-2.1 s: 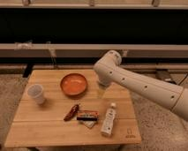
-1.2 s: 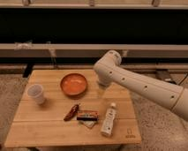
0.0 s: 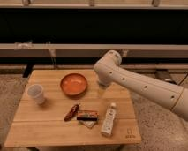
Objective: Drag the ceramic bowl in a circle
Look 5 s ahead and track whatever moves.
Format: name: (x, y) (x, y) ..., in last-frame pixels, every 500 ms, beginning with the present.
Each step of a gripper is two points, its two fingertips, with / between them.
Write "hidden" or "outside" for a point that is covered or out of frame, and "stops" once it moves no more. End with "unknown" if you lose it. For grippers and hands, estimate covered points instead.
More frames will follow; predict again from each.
orange ceramic bowl: (74, 85) (74, 85) (74, 85) (74, 85) (74, 85) (74, 85) (78, 84) (88, 83) (89, 85) (81, 89) (73, 93)
robot's right gripper: (99, 97)/(105, 80) (89, 96)/(93, 79) (84, 98)/(86, 81) (81, 100)/(82, 83) (79, 101)/(79, 85) (79, 100)/(78, 90) (80, 94)/(80, 93) (85, 90)/(85, 89) (91, 94)/(91, 93) (86, 103)/(86, 102) (75, 107)/(74, 106)

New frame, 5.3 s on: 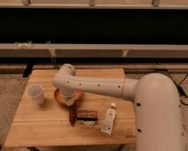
orange ceramic bowl: (68, 95) (65, 88) (69, 83) (82, 81) (91, 84) (87, 90) (78, 91) (70, 90) (63, 88) (70, 80) (80, 80)
robot's right gripper: (69, 105)/(68, 104) (61, 99)/(61, 98) (68, 91)/(68, 90) (81, 90)/(81, 89) (92, 92)/(92, 91) (85, 99)/(85, 98) (78, 104)/(77, 103) (68, 104)/(68, 103) (62, 98)/(62, 97) (70, 87)/(70, 87) (79, 88)/(79, 86)

